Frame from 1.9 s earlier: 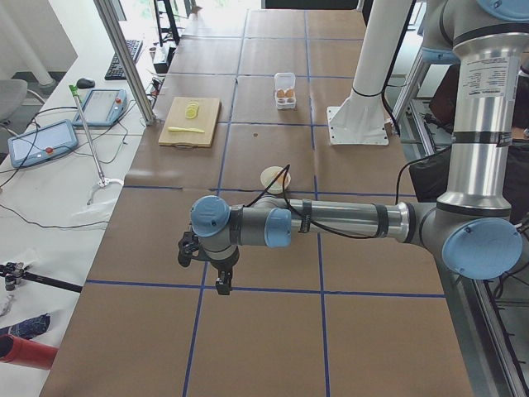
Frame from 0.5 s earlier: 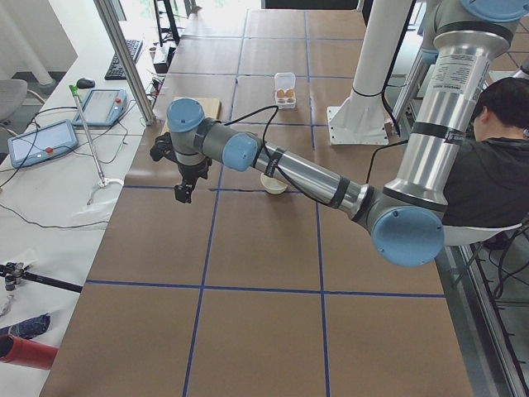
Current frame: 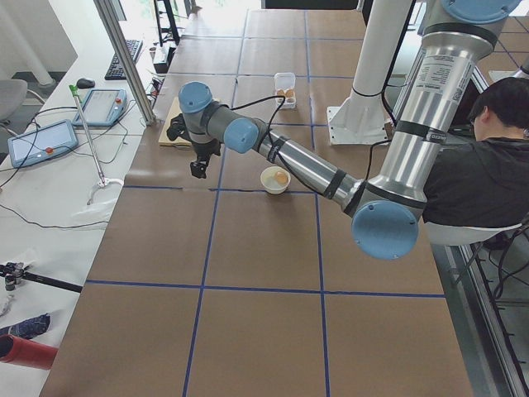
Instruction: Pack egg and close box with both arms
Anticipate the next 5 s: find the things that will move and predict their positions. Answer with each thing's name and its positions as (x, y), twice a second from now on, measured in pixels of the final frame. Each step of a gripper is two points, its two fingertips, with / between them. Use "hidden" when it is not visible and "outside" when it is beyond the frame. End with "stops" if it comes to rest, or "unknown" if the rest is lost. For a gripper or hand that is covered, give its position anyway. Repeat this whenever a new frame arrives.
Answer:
robot's left gripper: (208, 174)/(220, 154) (241, 170)/(245, 150) (266, 177)/(265, 158) (274, 180)/(273, 162) (276, 183)/(275, 167) (276, 184)/(275, 168) (277, 186)/(276, 171) (280, 187)/(279, 173) (281, 188)/(280, 174) stops

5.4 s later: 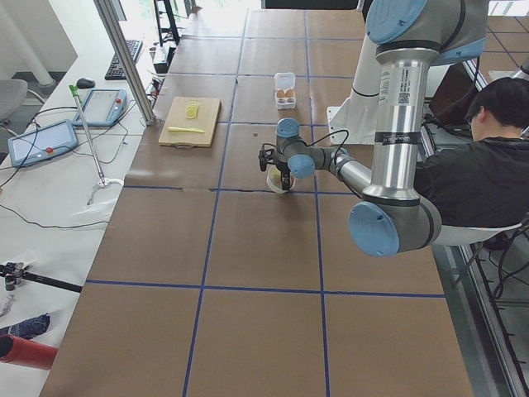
brown egg: (284, 182) (285, 182) (285, 179) (277, 163) (265, 139) (267, 117) hidden hidden hidden hidden hidden
robot's left gripper: (285, 191)/(284, 178) (285, 189)/(284, 178) (284, 187)/(283, 175) (272, 171)/(271, 160) (260, 140)/(257, 129) (268, 111)/(264, 99) (280, 99)/(277, 87) (281, 97)/(278, 85) (280, 99)/(278, 87) (280, 100)/(277, 84) (277, 95)/(275, 76)

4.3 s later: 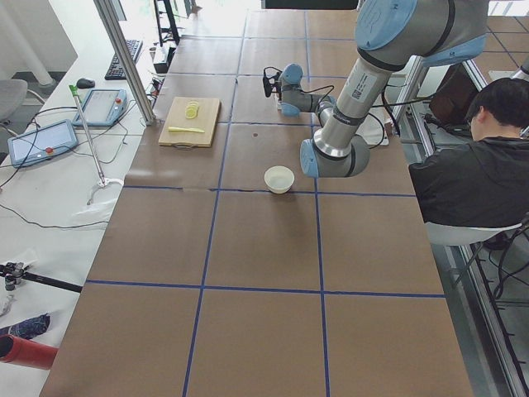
robot's left gripper: (280, 99)/(277, 86) (278, 96)/(276, 78) (274, 96)/(272, 77) (263, 99)/(262, 80) (246, 102)/(246, 84) (230, 110)/(232, 92) (215, 121)/(220, 103) (212, 129)/(217, 111) (213, 137)/(219, 120) (214, 159)/(223, 142) (201, 193)/(214, 174)
robot's right gripper: (261, 0)/outside (261, 0)/outside (259, 2)/outside (257, 21)/(259, 17) (265, 50)/(267, 47) (277, 62)/(279, 60) (289, 72)/(289, 72) (291, 85)/(291, 85) (285, 96)/(285, 96) (271, 86)/(272, 84) (250, 67)/(250, 60)

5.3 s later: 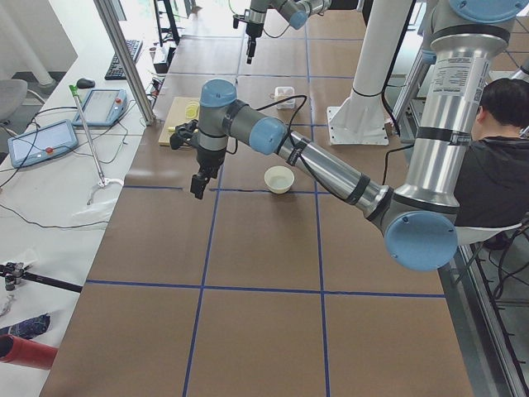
robot's left gripper: (193, 217)/(209, 198) (197, 257)/(217, 235) (202, 284)/(222, 260) (215, 291)/(228, 264) (231, 280)/(234, 251) (231, 284)/(233, 255) stops
robot's right gripper: (244, 50)/(242, 40) (253, 24)/(249, 16) (261, 12)/(257, 5) (262, 12)/(260, 5) (263, 10)/(262, 4) (263, 8)/(262, 2) stops

